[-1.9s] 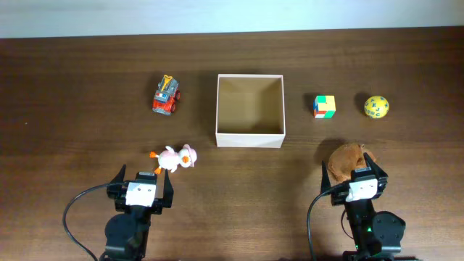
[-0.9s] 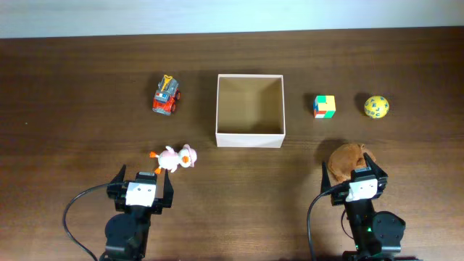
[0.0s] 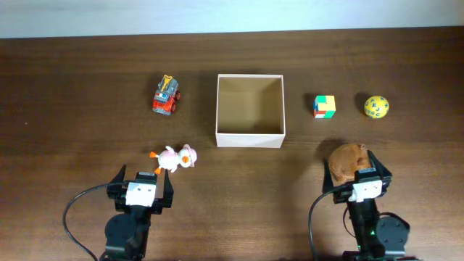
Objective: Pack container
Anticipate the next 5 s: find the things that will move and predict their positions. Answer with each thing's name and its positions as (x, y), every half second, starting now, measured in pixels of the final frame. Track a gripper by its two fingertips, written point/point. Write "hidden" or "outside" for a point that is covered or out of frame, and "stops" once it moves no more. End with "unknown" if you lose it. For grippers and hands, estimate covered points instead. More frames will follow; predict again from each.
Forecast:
brown plush animal: (351, 162) (351, 162) (351, 162) (351, 162) (351, 162) (351, 162) (351, 158) (349, 129) (314, 92) (270, 106) (267, 109)
robot's right gripper: (327, 158)/(368, 151) (356, 113)/(406, 106) (338, 99)/(371, 94) (345, 117)/(368, 121) (342, 141)/(372, 154) (338, 148)/(363, 160) (347, 160)/(352, 163) (360, 121)/(364, 123) (303, 91)/(306, 90) (267, 102)/(269, 102) (264, 104)/(266, 103)

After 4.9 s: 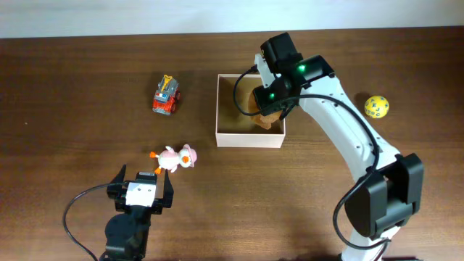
brown plush animal: (267, 108) (267, 112) (268, 112) (269, 114) (270, 116) (269, 117) (255, 119) (248, 119) stops
robot's right gripper: (264, 104)/(266, 103) (264, 108)/(265, 108) (266, 107)/(267, 106) (263, 108)/(270, 106) (265, 114)/(272, 112) (261, 116)/(277, 111) (259, 116)/(278, 110) (254, 117)/(273, 111) (247, 113)/(252, 111) (237, 111)/(240, 109) (237, 110)/(237, 110)

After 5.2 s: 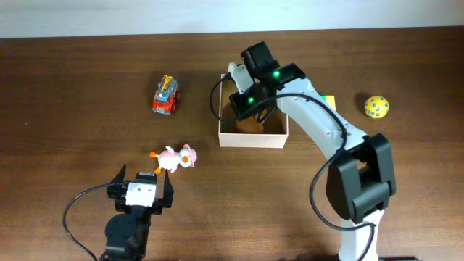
brown plush animal: (250, 119) (250, 119) (250, 119) (261, 118) (267, 117) stops
robot's right gripper: (234, 110)/(234, 110) (231, 110)/(231, 110) (232, 114)/(233, 114) (240, 124)/(241, 124) (263, 108)/(267, 106) (253, 100)/(266, 95) (301, 58)/(327, 56) (313, 72)/(346, 69) (320, 92)/(352, 89) (314, 99)/(345, 96) (309, 107)/(338, 104)

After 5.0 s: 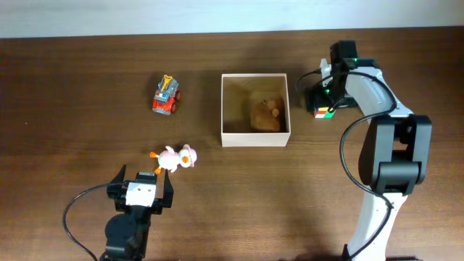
robot's right gripper: (309, 107)/(338, 104) (308, 108)/(338, 106) (307, 111)/(336, 109) (311, 111)/(333, 110) (313, 110)/(331, 108) (313, 109)/(331, 108) (310, 109)/(334, 108) (310, 110)/(333, 108) (310, 110)/(333, 109) (311, 111)/(332, 109) (314, 112)/(329, 111)

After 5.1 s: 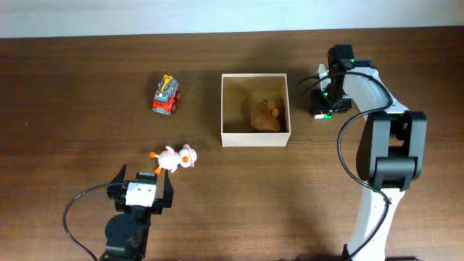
multicoloured puzzle cube: (323, 107) (323, 107) (323, 107) (326, 90) (324, 70) (296, 70) (277, 75) (253, 88) (259, 88) (265, 88) (267, 91)
robot's right gripper: (314, 112)/(329, 111) (313, 109)/(331, 108) (315, 109)/(329, 108) (318, 91)/(333, 90) (320, 67)/(336, 67) (284, 71)/(300, 68) (266, 75)/(282, 72) (245, 91)/(259, 86) (249, 97)/(263, 93) (257, 90)/(271, 86) (258, 94)/(273, 90)

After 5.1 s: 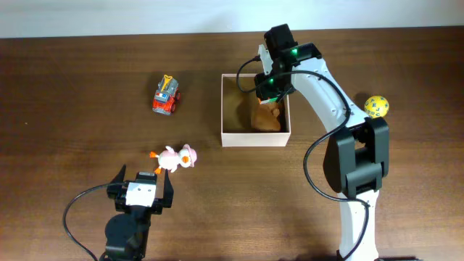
multicoloured puzzle cube: (268, 91) (266, 92) (267, 91) (268, 91) (268, 91) (268, 91) hidden hidden hidden (281, 91) (283, 91)
robot's right gripper: (259, 94)/(273, 90) (256, 95)/(276, 90) (256, 96)/(277, 90) (253, 89)/(265, 87) (242, 90)/(249, 87) (243, 97)/(250, 95) (249, 102)/(255, 100) (257, 102)/(263, 100) (257, 103)/(269, 100) (247, 89)/(269, 83) (243, 82)/(268, 73)

